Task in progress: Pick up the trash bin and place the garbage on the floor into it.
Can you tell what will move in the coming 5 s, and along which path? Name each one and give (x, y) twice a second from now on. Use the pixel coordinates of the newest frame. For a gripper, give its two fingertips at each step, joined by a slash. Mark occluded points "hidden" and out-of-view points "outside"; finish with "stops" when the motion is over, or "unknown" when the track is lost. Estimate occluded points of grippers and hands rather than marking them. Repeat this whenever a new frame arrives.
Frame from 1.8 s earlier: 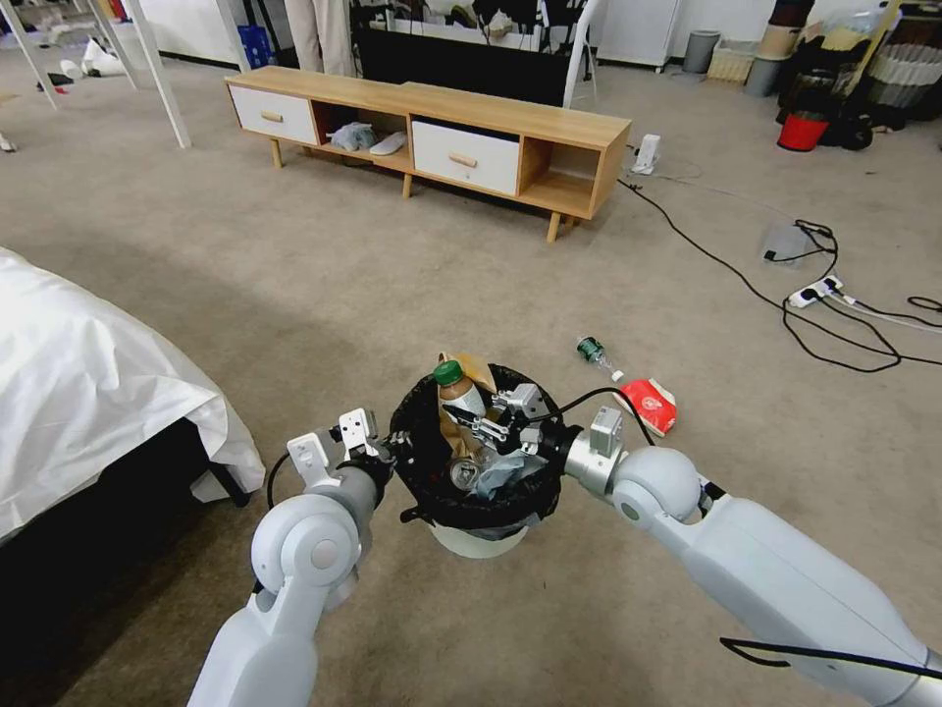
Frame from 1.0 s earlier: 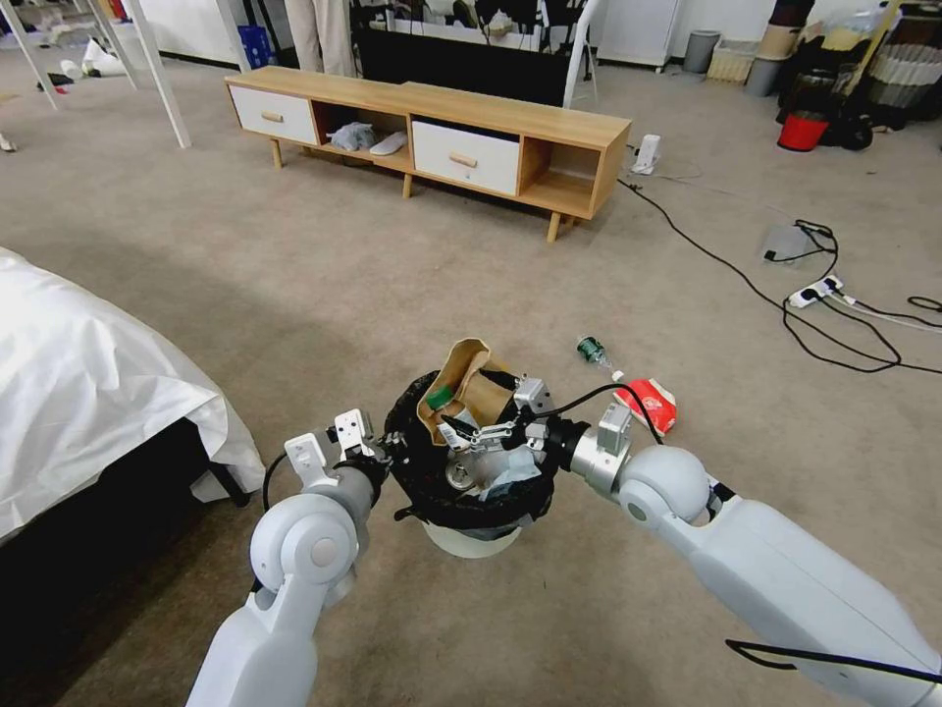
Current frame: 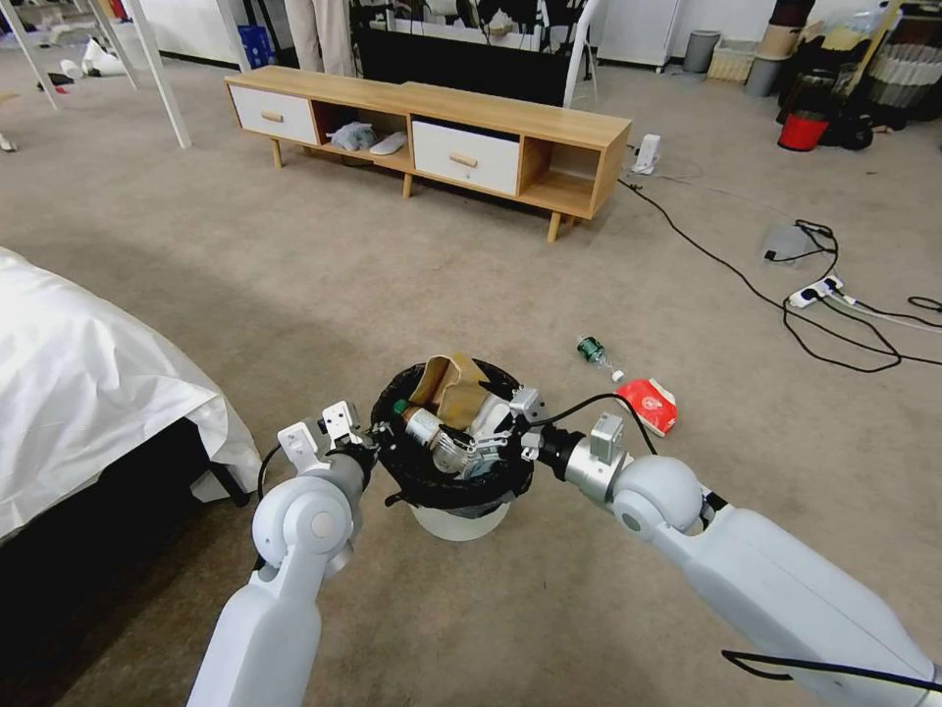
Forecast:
trash bin with black liner: (452, 446) (449, 440) (437, 434) (425, 427) (416, 422) (418, 421) (418, 420) (415, 420) stops
clear bottle with green cap: (430, 435) (427, 430) (416, 425) (404, 420) (396, 416) (396, 414) (395, 412) (391, 411) stops
crumpled white tissue: hidden hidden hidden hidden (623, 473) (623, 473) (623, 473) (626, 483) (649, 546) (664, 592) (664, 591)
red paper bag: (646, 407) (646, 407) (646, 407) (646, 407) (646, 407) (646, 407) (646, 407) (649, 414) (672, 464) (689, 499) (689, 498)
robot's left gripper: (386, 423)/(388, 422) (382, 419)/(384, 417) (366, 416)/(369, 415) (348, 408)/(351, 407) (346, 403)/(349, 401) (345, 399)/(348, 398) (345, 395)/(348, 394) stops
robot's right gripper: (483, 383)/(444, 425) (489, 382)/(449, 425) (549, 330)/(503, 368) (648, 305)/(589, 325) (702, 365)/(637, 367) (701, 385)/(637, 386) (709, 407)/(646, 404) (711, 402)/(648, 398) (702, 396)/(639, 393) (702, 391)/(639, 390) (704, 410)/(642, 407)

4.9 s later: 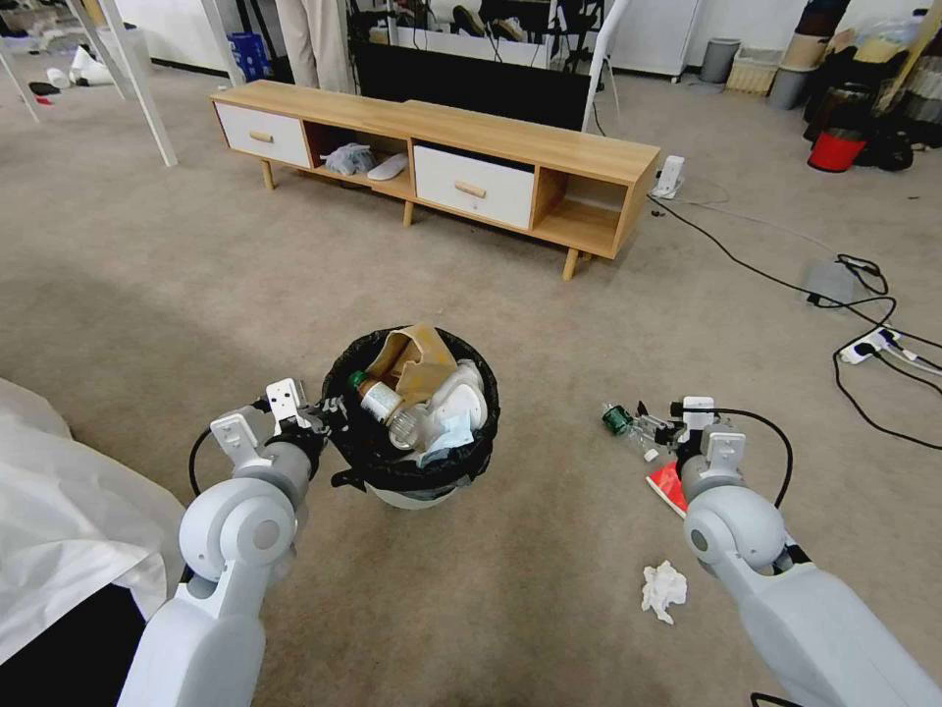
robot's right gripper: (703, 405)/(641, 402) (714, 449)/(653, 440) (698, 482)/(640, 472) (687, 512)/(632, 503) (701, 542)/(646, 532) (691, 554)/(637, 544) (694, 569)/(639, 561) (697, 575)/(643, 567) (679, 576)/(650, 572) (662, 570)/(662, 570) (663, 565)/(663, 565)

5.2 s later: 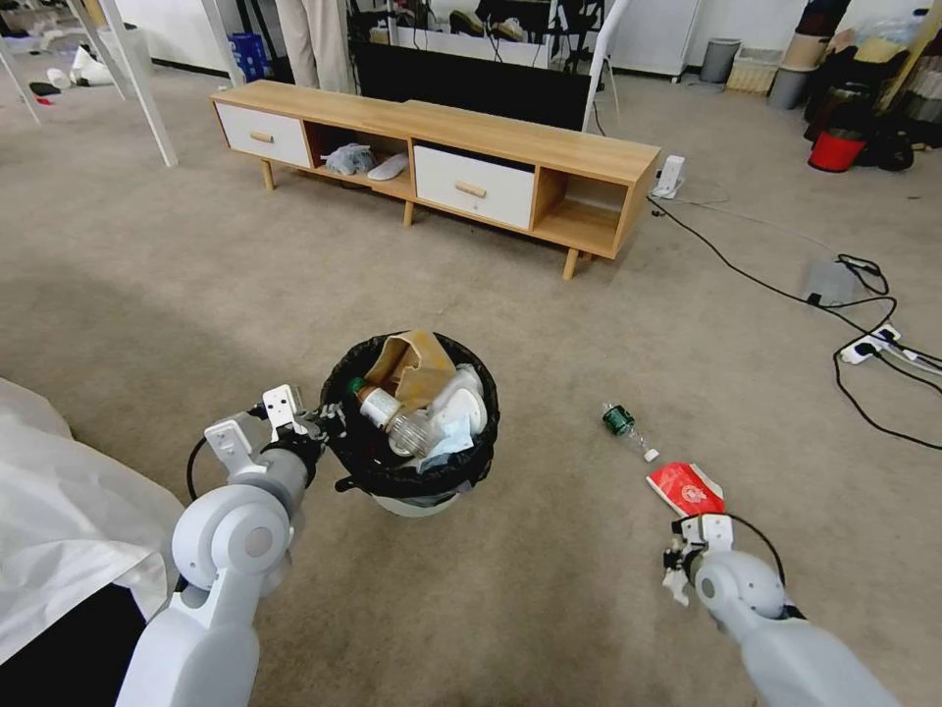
trash bin with black liner: (411, 423) (426, 433) (441, 443) (464, 455) (498, 470) (507, 471) (509, 469) (509, 467) (506, 465) (502, 462) (495, 457)
clear bottle with green cap: (389, 415) (404, 425) (419, 435) (442, 446) (477, 460) (487, 461) (490, 458) (490, 456) (485, 453) (480, 450) (473, 445)
crumpled white tissue: (676, 571) (664, 485) (652, 399) (629, 352) (591, 364) (569, 391) (551, 421) (536, 439) (524, 439) (512, 439) (503, 435)
robot's left gripper: (337, 399)/(340, 398) (353, 407)/(356, 406) (371, 416)/(373, 416) (383, 424)/(385, 423) (425, 436)/(428, 435) (439, 434)/(442, 433) (439, 433)/(442, 432) (440, 432)/(443, 431) (437, 432)/(440, 431) (433, 430)/(436, 430) (420, 428)/(423, 427)
robot's right gripper: (673, 553)/(673, 553) (696, 461)/(696, 461) (671, 357)/(671, 357) (636, 325)/(636, 326) (588, 346)/(588, 346) (542, 403)/(542, 403) (533, 429)/(533, 429) (535, 422)/(531, 430) (539, 402)/(516, 441) (544, 408)/(510, 465) (600, 303)/(550, 357)

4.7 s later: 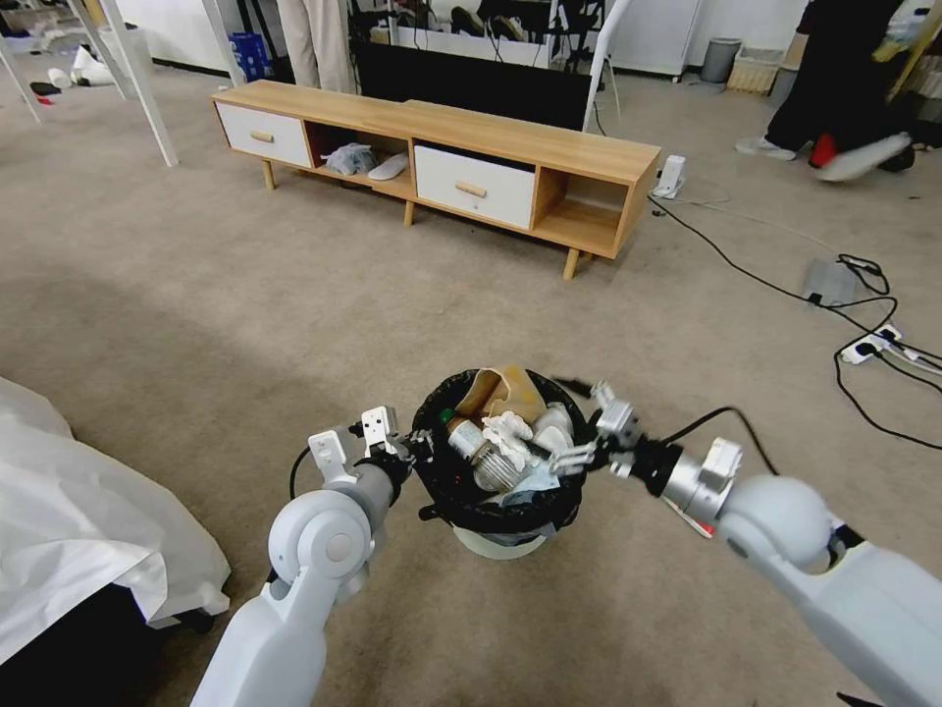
trash bin with black liner: (500, 461) (492, 454) (484, 446) (476, 440) (474, 440) (473, 439) (473, 441) (474, 442) stops
clear bottle with green cap: (478, 449) (469, 443) (461, 437) (453, 431) (452, 431) (450, 430) (451, 432) (452, 433) stops
crumpled white tissue: (508, 439) (499, 433) (491, 426) (484, 421) (483, 420) (481, 420) (482, 421) stops
robot's left gripper: (429, 429)/(432, 428) (417, 427)/(420, 426) (407, 418)/(410, 418) (404, 411)/(407, 410) (405, 412)/(408, 411) (401, 411)/(404, 410) (400, 411)/(403, 410) (403, 412)/(405, 411) stops
robot's right gripper: (554, 382)/(516, 438) (634, 270)/(577, 319) (724, 311)/(660, 334) (752, 366)/(691, 379) (767, 420)/(710, 430) (730, 447)/(681, 459) (739, 469)/(691, 484) (747, 479)/(701, 494) (729, 477)/(684, 490) (731, 484)/(686, 496) (732, 487)/(686, 497)

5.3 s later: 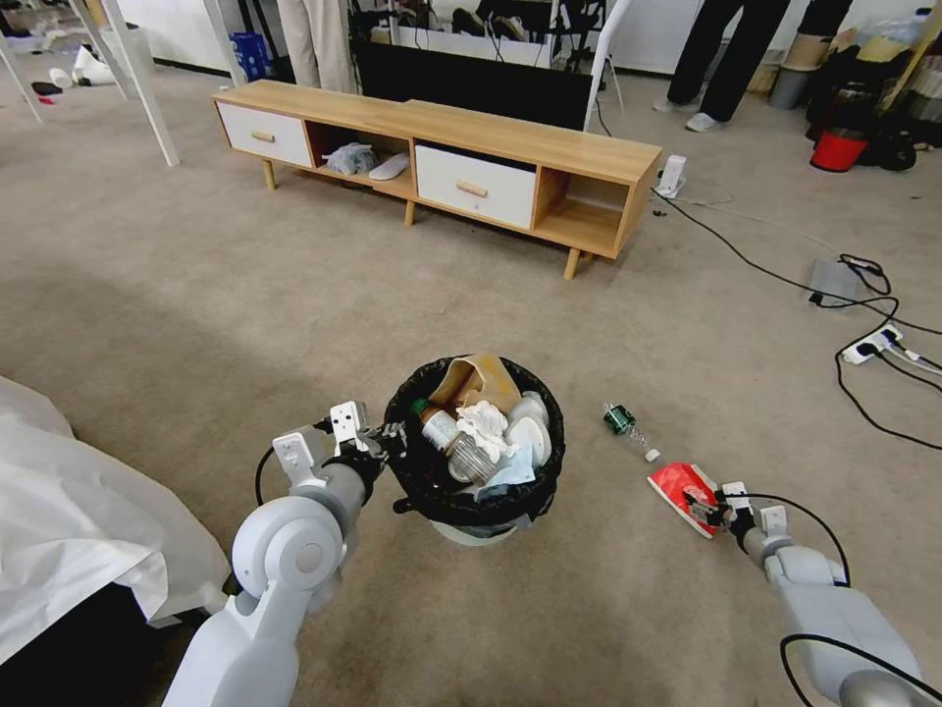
trash bin with black liner: (474, 449) (474, 448) (473, 449) (475, 451) (471, 464) (475, 471) (483, 472) (490, 473) (494, 471) (496, 471) (505, 472)
clear bottle with green cap: (452, 440) (450, 440) (447, 440) (452, 443) (449, 454) (452, 460) (460, 459) (468, 458) (472, 458) (474, 458) (482, 460)
crumpled white tissue: (483, 430) (481, 429) (480, 430) (484, 432) (480, 439) (484, 443) (492, 443) (500, 442) (504, 442) (505, 443) hidden
red paper bag: (687, 498) (680, 498) (684, 496) (718, 467) (727, 352) (664, 308) (599, 343) (535, 379) (507, 408) (507, 430) (509, 437)
robot's left gripper: (401, 419)/(404, 418) (400, 419)/(402, 418) (398, 419)/(401, 418) (400, 422)/(403, 421) (395, 433)/(398, 432) (398, 441)/(401, 440) (408, 440)/(411, 439) (418, 437)/(420, 436) (419, 437)/(421, 436) (420, 438)/(423, 437) (428, 440)/(430, 439)
robot's right gripper: (723, 486)/(686, 493) (706, 493)/(697, 494) (704, 495)/(703, 495) (741, 466)/(741, 466) (756, 356)/(756, 356) (700, 309)/(700, 309) (624, 324)/(623, 325) (550, 371)/(550, 371) (540, 402)/(539, 402) (541, 420)/(541, 420) (539, 425)/(539, 425)

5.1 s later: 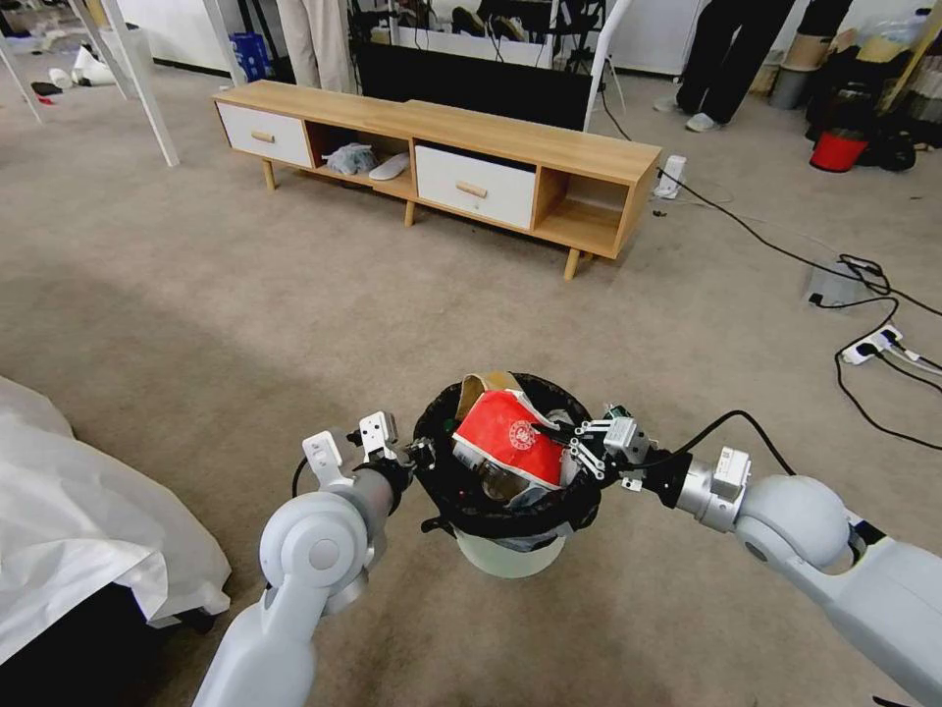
trash bin with black liner: (508, 473) (514, 473) (510, 472) (506, 469) (500, 465) (493, 461) (485, 456) (472, 445) (462, 441) stops
clear bottle with green cap: (484, 461) (490, 461) (486, 460) (483, 457) (477, 454) (470, 452) (462, 449) (447, 440) (436, 436) stops
red paper bag: (509, 437) (505, 437) (503, 447) (501, 457) (496, 454) (488, 450) (480, 446) (468, 439) (458, 437) stops
robot's left gripper: (430, 439)/(433, 438) (438, 439)/(440, 438) (434, 438)/(436, 437) (431, 436)/(434, 435) (428, 435)/(430, 434) (422, 434)/(424, 433) (411, 427)/(414, 426) (396, 416)/(399, 415) (386, 413)/(389, 412) stops
robot's right gripper: (538, 425)/(538, 425) (534, 426)/(534, 426) (544, 407)/(529, 435) (560, 393)/(526, 451) (560, 390)/(526, 450) (584, 326)/(540, 390) (657, 255)/(595, 309) (722, 294)/(651, 303) (744, 351)/(675, 345) (737, 361)/(669, 355) (737, 362)/(669, 356)

